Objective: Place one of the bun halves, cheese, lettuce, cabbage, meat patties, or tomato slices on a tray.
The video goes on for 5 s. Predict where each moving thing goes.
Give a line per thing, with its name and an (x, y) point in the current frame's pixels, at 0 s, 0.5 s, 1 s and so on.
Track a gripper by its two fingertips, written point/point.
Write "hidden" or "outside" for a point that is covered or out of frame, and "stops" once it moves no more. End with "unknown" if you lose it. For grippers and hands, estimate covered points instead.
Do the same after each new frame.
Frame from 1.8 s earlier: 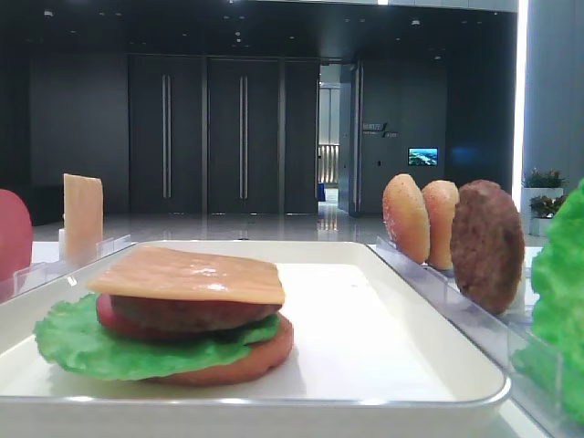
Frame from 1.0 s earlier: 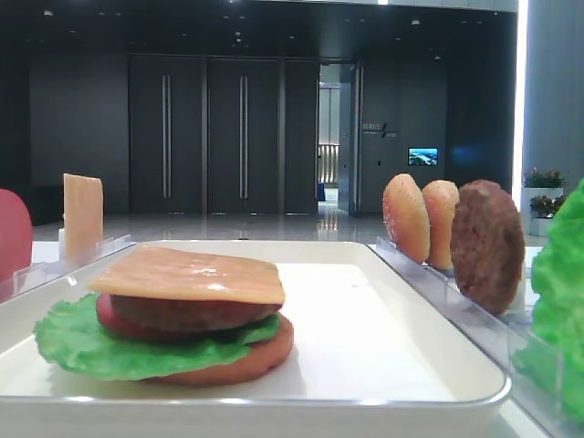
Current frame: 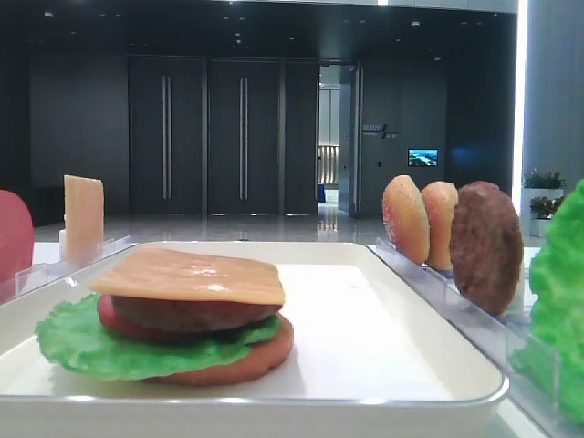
robot's right gripper: outside outside outside outside outside outside (519, 49)/(550, 49) (445, 74)/(475, 76) (409, 74)/(442, 78) (370, 107)/(408, 109) (366, 144)/(403, 144)

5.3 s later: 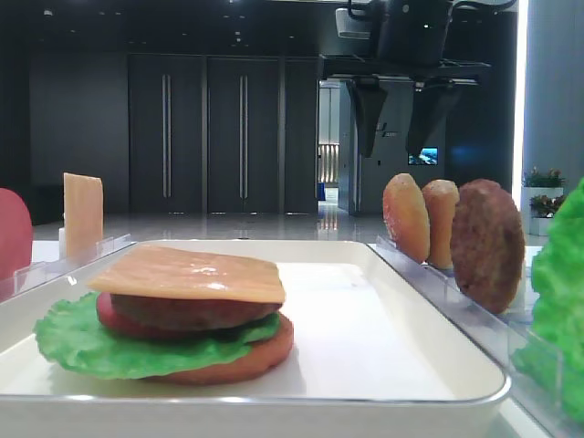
sesame bun top: (406, 219) (406, 219) (406, 219) (406, 219) (406, 219) (408, 221) (410, 222) (412, 223) (395, 190) (377, 156) (358, 121)
robot's right gripper: (368, 161)/(404, 160) (384, 171)/(420, 171) (375, 174)/(412, 175) (370, 171)/(405, 173) (368, 187)/(403, 188) (377, 206)/(412, 205) (386, 208)/(408, 207) (390, 210)/(410, 209) (386, 184)/(406, 184) (373, 166)/(394, 169) (339, 105)/(361, 113)

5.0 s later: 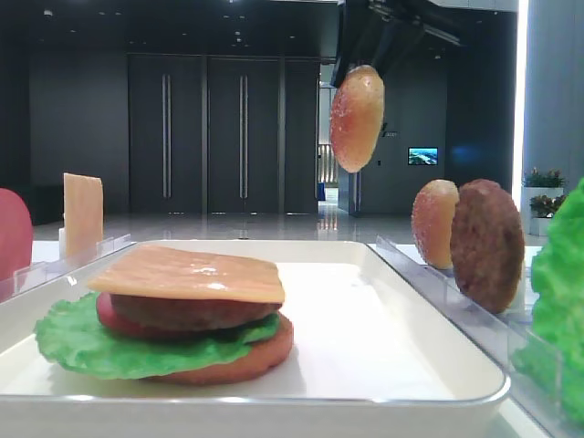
sesame bun top: (357, 119) (311, 49) (235, 2) (127, 2) (53, 3) (66, 45) (138, 75) (171, 130) (173, 144) (170, 164) (170, 181)
robot's right gripper: (337, 100)/(358, 108) (295, 21)/(315, 36) outside outside outside outside/(94, 34) (127, 10)/(147, 52) (175, 81)/(190, 116) (177, 82)/(191, 117) (172, 124)/(186, 159) (172, 127)/(186, 162)

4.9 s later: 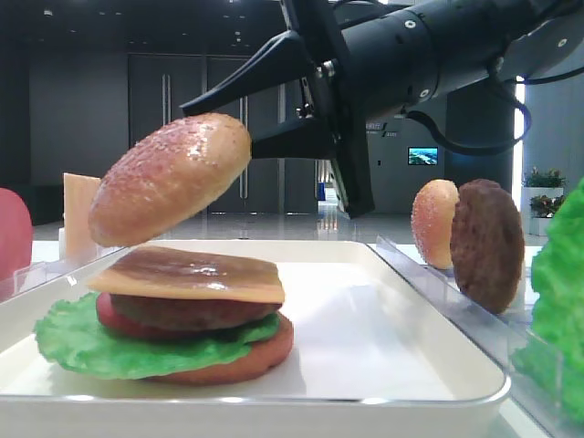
sesame bun top: (170, 180) (172, 183) (170, 203) (170, 203) (171, 209) (179, 219) (184, 232) (189, 245) stops
robot's right gripper: (172, 127)/(186, 162) (173, 130)/(187, 163) (173, 151)/(187, 183) (173, 150)/(186, 183) (172, 149)/(194, 201) (177, 141)/(207, 203) (194, 175)/(228, 232) (219, 150)/(258, 199) (295, 96)/(338, 129) (435, 109)/(482, 118) outside

